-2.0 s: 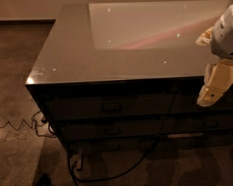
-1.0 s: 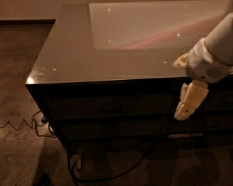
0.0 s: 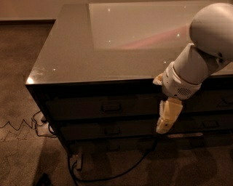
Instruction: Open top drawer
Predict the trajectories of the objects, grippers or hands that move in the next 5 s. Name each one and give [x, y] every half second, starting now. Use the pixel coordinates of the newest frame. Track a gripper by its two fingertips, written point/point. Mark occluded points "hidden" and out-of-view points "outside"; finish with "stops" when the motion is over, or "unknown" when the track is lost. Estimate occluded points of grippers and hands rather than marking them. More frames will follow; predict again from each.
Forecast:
robot gripper with yellow fingers: [154, 82]/[159, 132] [149, 89]/[153, 135] [142, 98]/[143, 141] [136, 101]/[134, 143] [129, 103]/[126, 144] [130, 102]/[126, 143] [131, 101]/[126, 139] [129, 99]/[124, 135] [127, 97]/[121, 130] [126, 95]/[120, 129] [125, 95]/[121, 126]

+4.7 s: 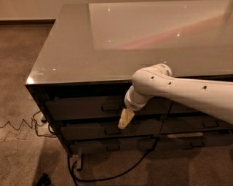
gray drawer with metal handle: [110, 107] [110, 107] [110, 107] [110, 109] [110, 110] [110, 113] [111, 114] stops
green chip bag: hidden hidden hidden hidden [112, 90] [111, 92] [112, 95] stops
robot gripper with yellow fingers: [126, 95]/[121, 128] [125, 95]/[121, 126] [125, 97]/[123, 121] [126, 102]/[125, 116] [127, 106]/[126, 115] [128, 109]/[127, 117] [130, 112]/[129, 120] [129, 111]/[127, 123] [129, 106]/[124, 130] [128, 103]/[124, 134] [128, 99]/[124, 137]

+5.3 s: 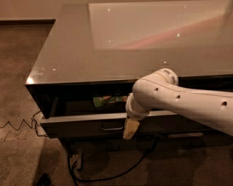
gray drawer with metal handle: [111, 116] [111, 116] [111, 116] [112, 119] [112, 124] [112, 127] stops
green chip bag: [111, 96] [111, 96] [112, 97] [112, 101] [112, 107] [113, 110] stops
robot gripper with yellow fingers: [129, 96]/[126, 138] [131, 102]/[131, 139] [134, 111]/[135, 134] [137, 121]/[138, 134] [139, 130]/[140, 143] [141, 137]/[141, 151] [143, 141]/[143, 156] [145, 141]/[145, 163] [151, 137]/[147, 183] [152, 127]/[145, 179] [154, 114]/[141, 165]

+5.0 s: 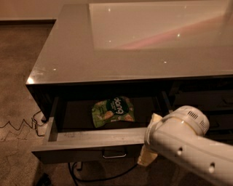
gray drawer with metal handle: [112, 129] [112, 129] [112, 129] [112, 129] [112, 129] [112, 129] [112, 130] [113, 134] [113, 135] [113, 134] [113, 132]
green chip bag: [113, 112] [113, 112] [113, 112] [113, 112] [113, 112] [113, 112] [113, 113] [114, 118] [114, 120] [114, 119] [113, 116]
robot gripper with yellow fingers: [154, 114]/[141, 165] [149, 111]/[138, 161] [145, 110]/[136, 161] [142, 113]/[135, 163] [140, 120]/[138, 165] [140, 129]/[140, 164] [142, 142]/[143, 160] [145, 149]/[145, 165] [146, 151]/[146, 167] [146, 147]/[145, 169] [146, 136]/[144, 176]

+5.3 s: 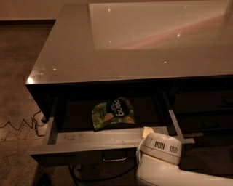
robot gripper with yellow fingers: [146, 128]/[143, 180] [150, 125]/[145, 179] [154, 122]/[146, 178] [158, 114]/[146, 169] [159, 111]/[146, 165] [157, 101]/[144, 152] [156, 91]/[143, 138] [148, 98]/[141, 125] [139, 110]/[138, 117] [136, 121]/[136, 126] [138, 128]/[137, 132]

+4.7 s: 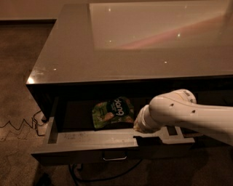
gray drawer with metal handle: [112, 130] [113, 132] [113, 135] [113, 137] [113, 138] [113, 139] [114, 141] [114, 142] [114, 143] [114, 145] [115, 146]
green chip bag: [113, 113] [113, 116] [114, 119] [114, 122] [114, 123] [114, 125] [114, 126] [114, 128] [115, 131] [115, 134] [115, 137]
robot gripper with yellow fingers: [135, 124]/[135, 129] [139, 130]/[139, 134] [143, 135]/[142, 139] [146, 140]/[145, 144] [147, 143]/[147, 147] [147, 146]/[147, 150] [147, 147]/[147, 151] [147, 149]/[147, 154] [147, 150]/[147, 156] [148, 141]/[148, 163] [149, 132]/[149, 170]

